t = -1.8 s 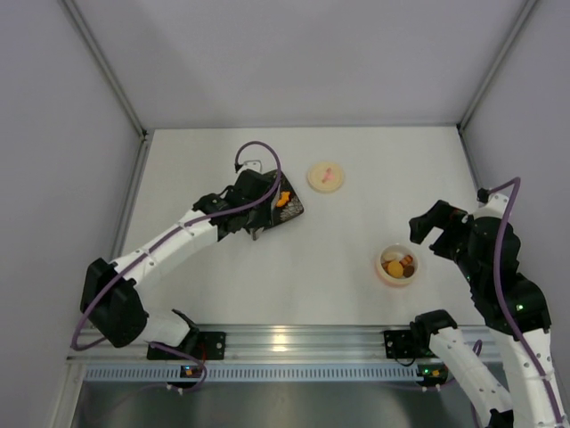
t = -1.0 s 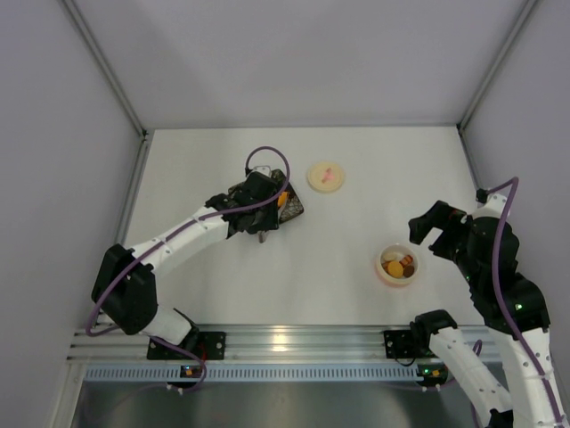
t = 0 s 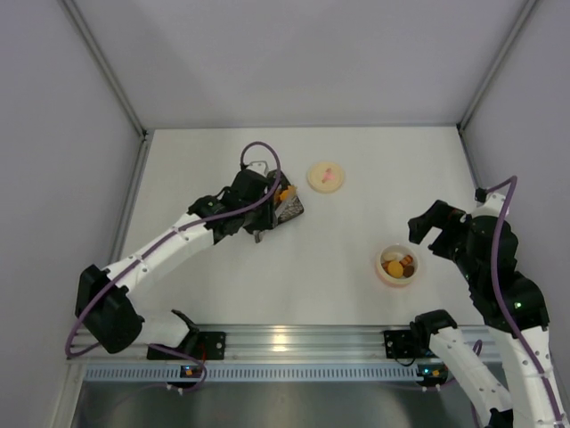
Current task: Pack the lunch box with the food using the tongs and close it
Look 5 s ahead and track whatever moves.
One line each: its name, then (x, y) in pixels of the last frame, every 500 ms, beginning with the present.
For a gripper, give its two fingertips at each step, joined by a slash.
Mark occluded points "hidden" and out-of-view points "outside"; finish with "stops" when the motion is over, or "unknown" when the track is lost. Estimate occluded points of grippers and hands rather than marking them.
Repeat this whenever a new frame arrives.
metal tongs: (273, 212) (340, 248) (370, 268) (373, 269) (374, 268) (373, 268) (370, 265) (281, 201) (257, 202) (252, 213) (253, 215)
orange fish-shaped food piece: (284, 194) (359, 232) (392, 252) (396, 252) stops
robot's left gripper: (265, 221)/(276, 221) (331, 247)/(342, 252) (360, 274)/(370, 281) (363, 270)/(373, 277) (361, 271)/(371, 278) (359, 270)/(372, 279) (358, 268)/(372, 277) (277, 207)/(294, 207) (234, 219)/(250, 216) (241, 222)/(256, 219) (246, 223)/(258, 222)

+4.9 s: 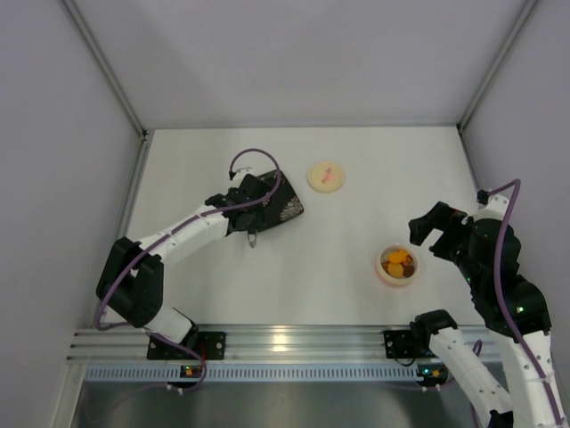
metal tongs: (253, 216) (253, 211) (253, 209) (265, 214) (316, 235) (362, 264) (381, 285) (382, 285) (382, 284) (379, 279) (296, 213)
green round food piece: hidden hidden hidden hidden (350, 220) (381, 243) (403, 266) (403, 266) (401, 268) stops
robot's left gripper: (246, 224)/(258, 222) (248, 220)/(259, 218) (249, 220)/(258, 219) (251, 221)/(262, 220) (308, 240)/(319, 243) (359, 275)/(369, 282) (369, 288)/(379, 296) (368, 288)/(378, 295) (368, 285)/(380, 294) (366, 280)/(379, 289) (284, 210)/(299, 211)

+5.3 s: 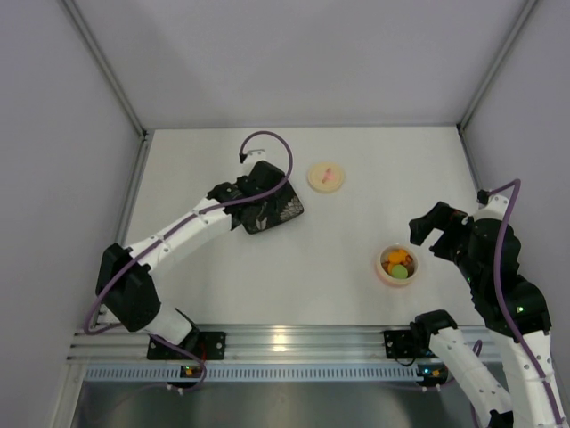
metal tongs: (263, 190) (267, 197) (269, 202) (268, 201) (271, 198) (303, 217) (364, 262) (376, 281) (381, 288) stops
black round cookie: hidden hidden hidden hidden hidden hidden (387, 242) (399, 261) (403, 268) stops
robot's left gripper: (256, 207)/(270, 206) (259, 211)/(272, 210) (259, 212)/(272, 212) (259, 212)/(270, 211) (261, 205)/(272, 204) (295, 226)/(306, 228) (353, 267)/(363, 274) (363, 289)/(373, 298) (367, 288)/(377, 297) stops

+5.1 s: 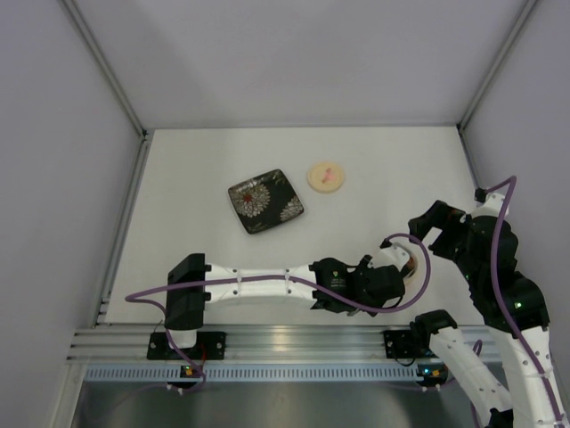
metal tongs: (381, 288) (380, 289) (359, 267) (282, 219) (218, 207) (197, 218) (201, 231) stops
robot's left gripper: (364, 288)/(377, 299) (365, 289)/(378, 300) (366, 284)/(380, 295) (260, 219)/(276, 218) (200, 223)/(214, 215) (201, 237)/(214, 226) (203, 249)/(216, 236) (200, 241)/(216, 226) (254, 183)/(275, 177) (313, 177)/(333, 180) (319, 169)/(337, 173)
robot's right gripper: (412, 221)/(446, 232) (412, 221)/(446, 232) (412, 221)/(446, 232) (411, 221)/(446, 232) (408, 223)/(442, 233) (406, 226)/(439, 237) (405, 227)/(438, 238) (405, 227)/(438, 237) (404, 227)/(438, 237) (406, 232)/(440, 241) (406, 236)/(440, 244)

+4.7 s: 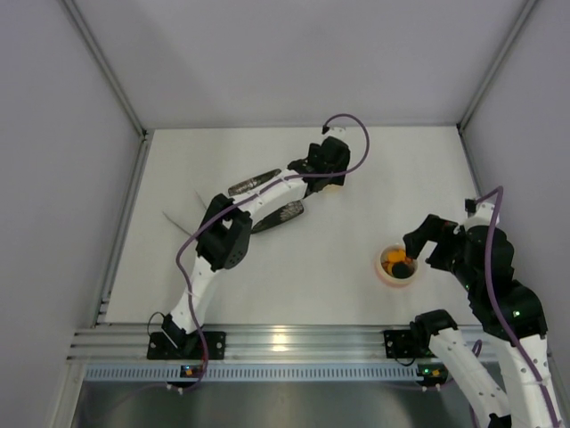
round cream lid with pink tab: (326, 177) (326, 177) (326, 177) (326, 177) (326, 177) (327, 174) (333, 164) (356, 195) (395, 255) (401, 264) (405, 269)
robot's left gripper: (317, 171)/(337, 175) (320, 170)/(337, 174) (320, 170)/(335, 173) (320, 176)/(330, 178) (323, 176)/(325, 176) (321, 175)/(323, 176) (324, 159)/(325, 159) (354, 195)/(355, 196) (388, 248)/(389, 249) (399, 254)/(401, 255) (403, 257)/(404, 259)
robot's right gripper: (406, 236)/(441, 244) (405, 237)/(440, 244) (406, 237)/(440, 245) (406, 237)/(440, 245) (406, 237)/(440, 244) (406, 237)/(440, 244) (412, 232)/(447, 241) (423, 227)/(460, 238) (430, 227)/(468, 238) stops

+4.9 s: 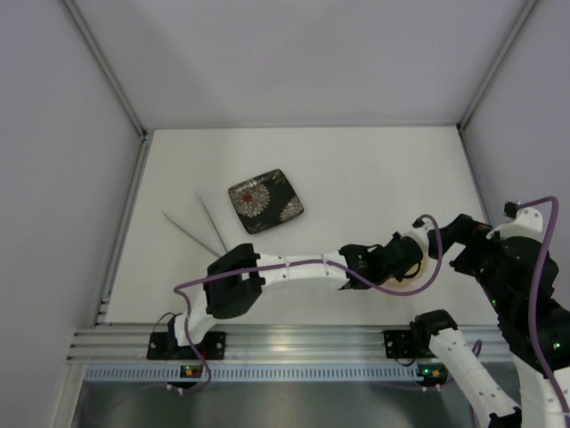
robot's left gripper: (403, 257)/(404, 258) (400, 258)/(401, 259) (398, 258)/(399, 259) (399, 257)/(401, 259) (401, 255)/(402, 256) (402, 254)/(403, 255) (399, 251)/(403, 256) (395, 245)/(404, 257) (393, 247)/(404, 261) (392, 249)/(404, 264) (391, 251)/(403, 268)

